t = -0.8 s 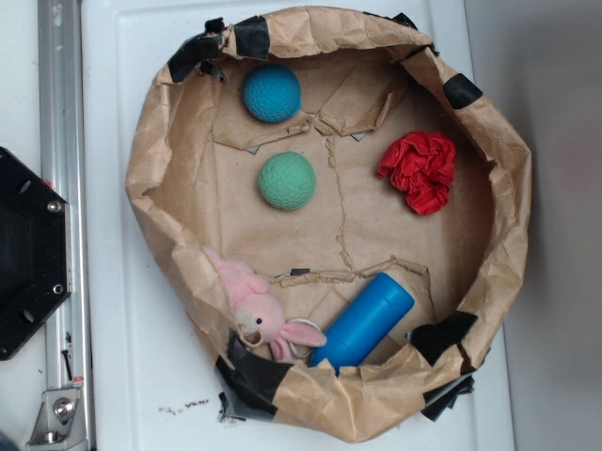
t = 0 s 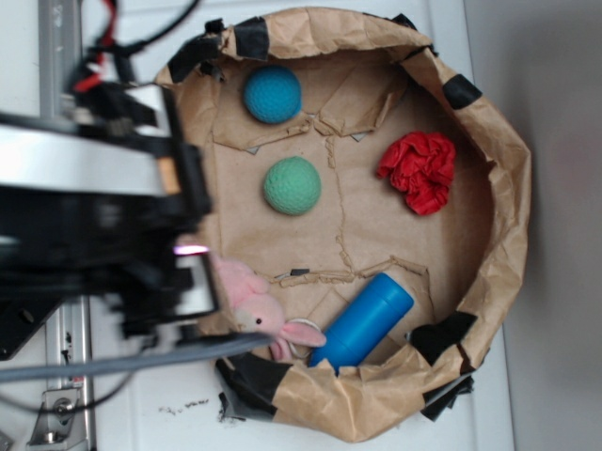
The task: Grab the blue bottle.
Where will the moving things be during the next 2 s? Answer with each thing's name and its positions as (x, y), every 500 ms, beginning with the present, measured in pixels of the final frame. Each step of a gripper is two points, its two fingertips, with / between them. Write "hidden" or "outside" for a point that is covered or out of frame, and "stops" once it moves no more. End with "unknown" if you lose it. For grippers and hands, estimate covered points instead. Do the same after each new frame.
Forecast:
blue bottle: (362, 324) (362, 324) (362, 324) (327, 322) (307, 202)
pink plush bunny: (259, 307) (259, 307) hidden hidden (266, 244)
black robot gripper: (155, 111)/(196, 285) (333, 144)/(373, 295) (338, 230)/(389, 342) (319, 282)/(359, 346) (306, 164)/(346, 223)

